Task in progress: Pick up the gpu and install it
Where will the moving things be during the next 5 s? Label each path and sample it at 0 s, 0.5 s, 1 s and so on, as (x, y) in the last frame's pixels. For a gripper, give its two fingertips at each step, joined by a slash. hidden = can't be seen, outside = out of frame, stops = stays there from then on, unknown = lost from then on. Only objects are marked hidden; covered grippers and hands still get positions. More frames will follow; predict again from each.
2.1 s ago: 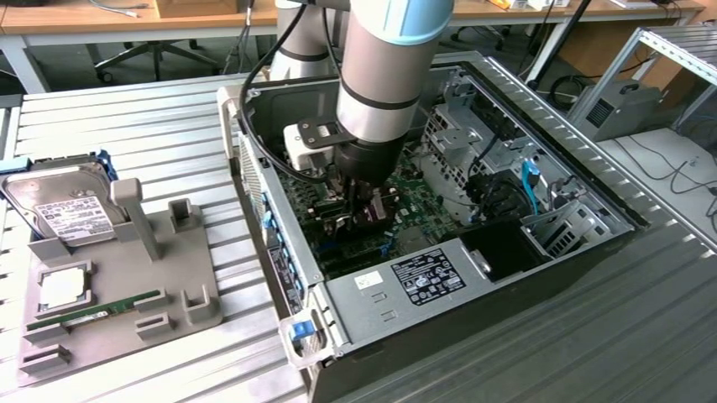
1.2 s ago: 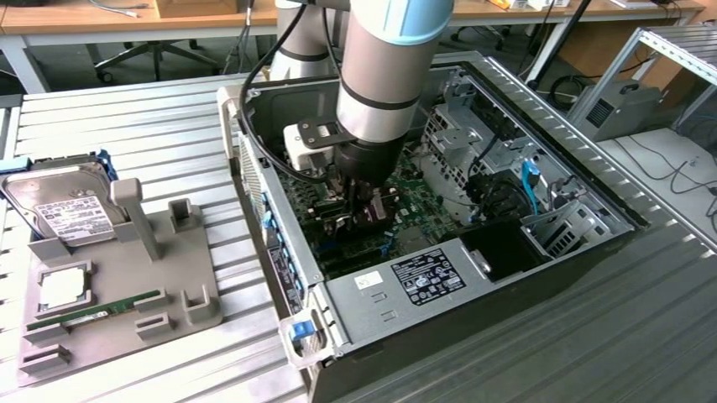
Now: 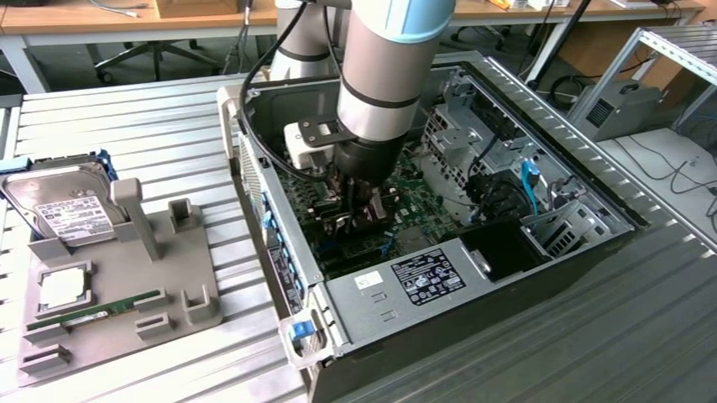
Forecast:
gripper: (346, 208)/(354, 226) (348, 201)/(356, 219) (350, 193)/(358, 211) (351, 183)/(359, 201) (352, 177)/(360, 195) (352, 177)/(360, 195) (352, 177)/(360, 195) (352, 179)/(359, 193) (356, 186)/(356, 186) stops

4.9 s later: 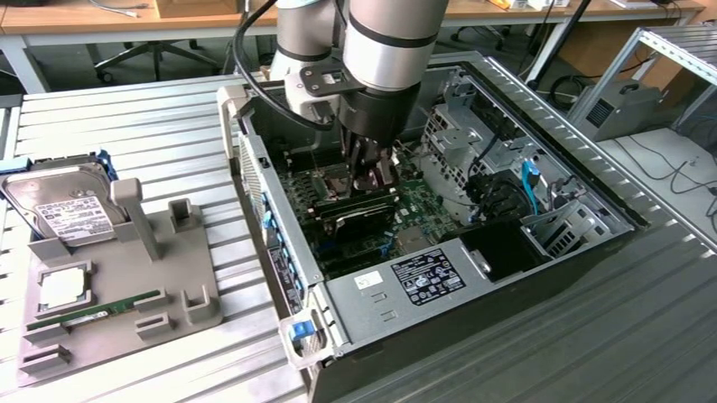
gripper: (355, 189)/(355, 189) (354, 194)/(354, 194) (353, 198)/(353, 198) (351, 197)/(351, 197) (350, 202)/(350, 202) stops

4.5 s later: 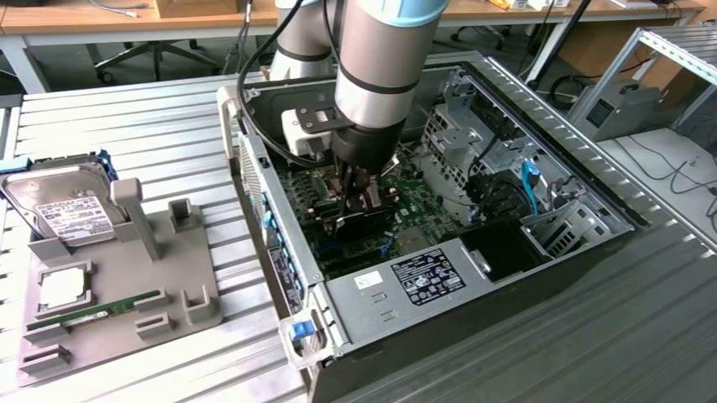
gripper: (348, 206)/(348, 207) (348, 207)/(348, 207) (348, 207)/(348, 207) (348, 207)/(348, 208) (347, 207)/(347, 208) (347, 207)/(347, 208) (348, 204)/(348, 205) (349, 199)/(349, 199) (350, 193)/(351, 193) stops

